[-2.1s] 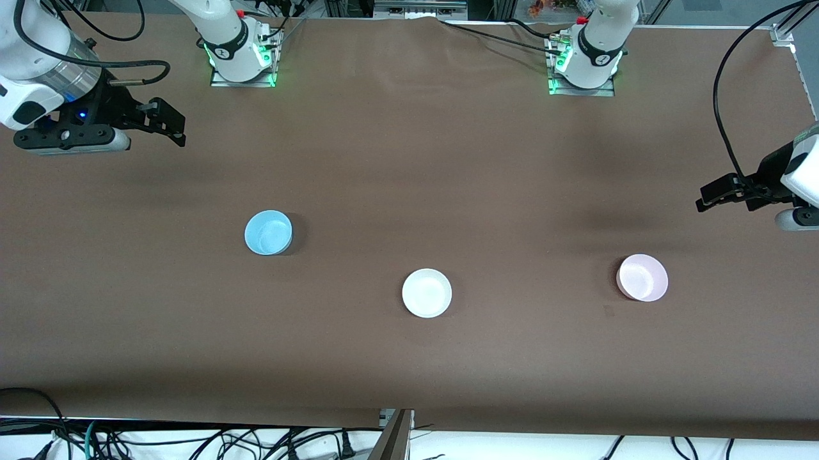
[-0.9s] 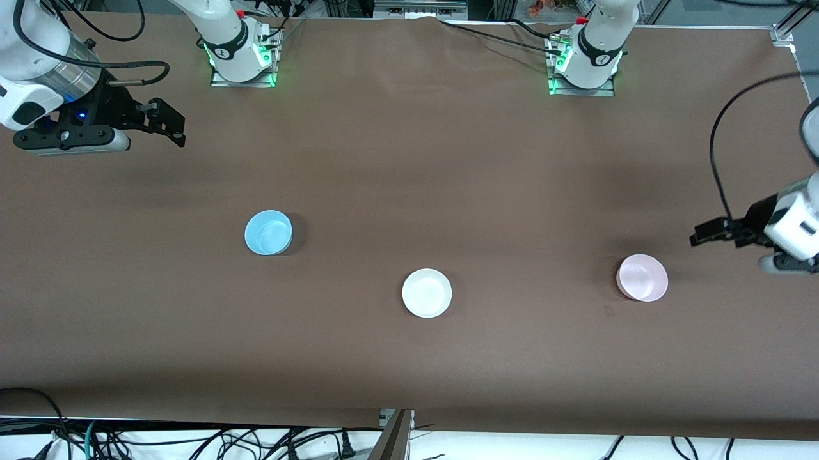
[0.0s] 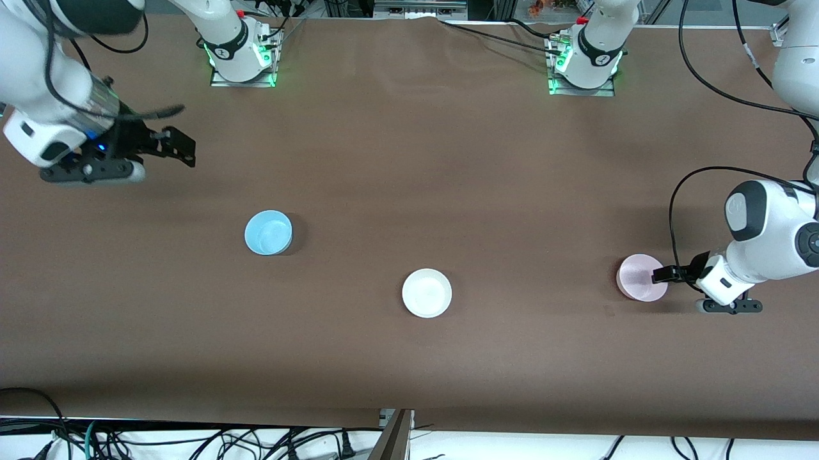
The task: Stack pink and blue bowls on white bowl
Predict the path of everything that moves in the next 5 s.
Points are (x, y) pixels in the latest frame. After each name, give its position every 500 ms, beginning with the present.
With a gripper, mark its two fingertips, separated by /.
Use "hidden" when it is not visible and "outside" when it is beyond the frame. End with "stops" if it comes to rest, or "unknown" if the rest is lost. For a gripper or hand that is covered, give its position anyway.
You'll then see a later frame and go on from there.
pink bowl: (642, 277) (642, 277) (643, 279) (634, 285) (592, 288) (534, 289) (486, 298) (448, 300) (429, 295) stops
blue bowl: (269, 233) (269, 233) (269, 233) (269, 233) (269, 233) (269, 233) (270, 242) (268, 252) (273, 259) (279, 261) (280, 261)
robot's left gripper: (655, 280)/(688, 280) (657, 283)/(687, 283) (664, 284)/(674, 284) (661, 285)/(663, 285) (611, 282)/(612, 282) (551, 277)/(552, 277) (503, 281)/(504, 281) (463, 284)/(464, 283) (441, 276)/(442, 275) (444, 278)/(445, 277) (444, 290)/(457, 275)
robot's right gripper: (144, 167)/(191, 164) (170, 213)/(211, 212) (211, 254)/(247, 252) (223, 248)/(256, 246) (235, 245)/(253, 244) (241, 244)/(251, 244) (247, 244)/(247, 244) (243, 252)/(244, 252) (244, 260)/(244, 260) (254, 260)/(255, 260) (254, 260)/(255, 260)

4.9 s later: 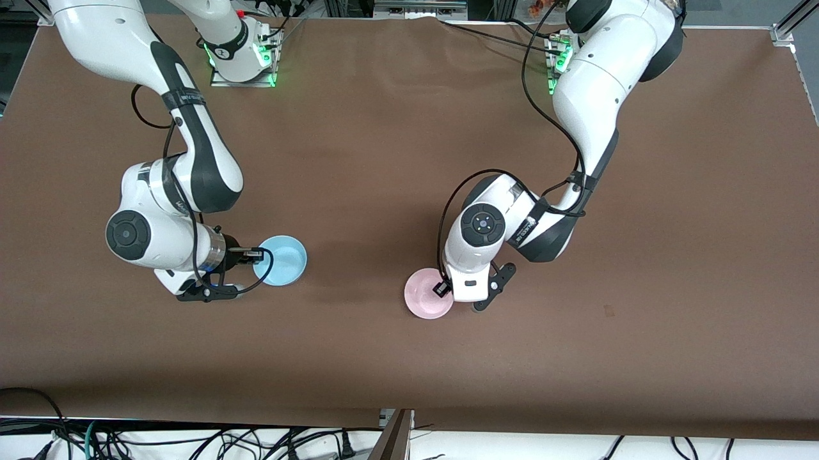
blue bowl: (280, 261) (280, 261) (280, 261) (293, 260) (361, 266) (443, 296) stops
robot's left gripper: (445, 289)/(456, 275) (447, 290)/(460, 275) (458, 295)/(471, 280) (469, 261)/(485, 245) (602, 255)/(626, 248) (684, 267)/(712, 266) (676, 257)/(714, 256) (691, 267)/(742, 266) (698, 273)/(748, 270) (684, 251)/(732, 249) (677, 221)/(723, 218)
robot's right gripper: (254, 260)/(255, 260) (254, 260)/(255, 260) (255, 260)/(256, 260) (267, 257)/(267, 257) (338, 258)/(338, 258) (426, 284)/(426, 284) (431, 285)/(432, 285) (421, 278)/(422, 278) (422, 279)/(422, 279) (419, 278)/(426, 283) (384, 278)/(406, 288)

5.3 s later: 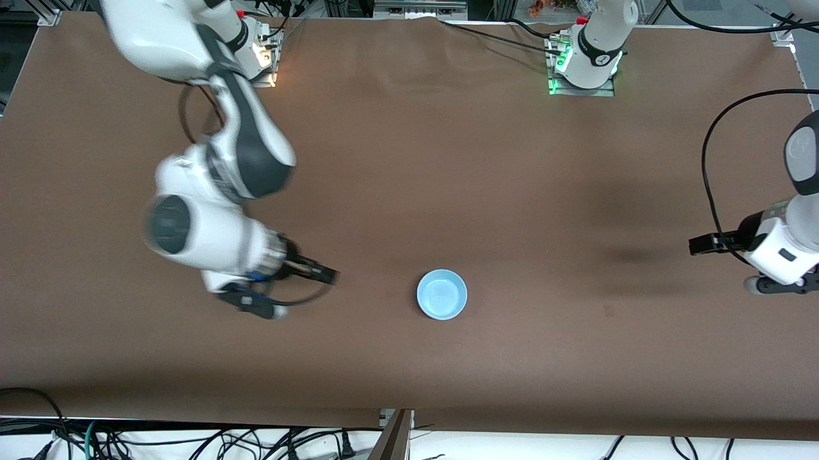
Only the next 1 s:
robot's left gripper: (692, 250)/(739, 245) (726, 259)/(779, 254) (719, 269)/(768, 261)
robot's right gripper: (297, 264)/(333, 277) (169, 193)/(211, 197) (138, 167)/(185, 165)

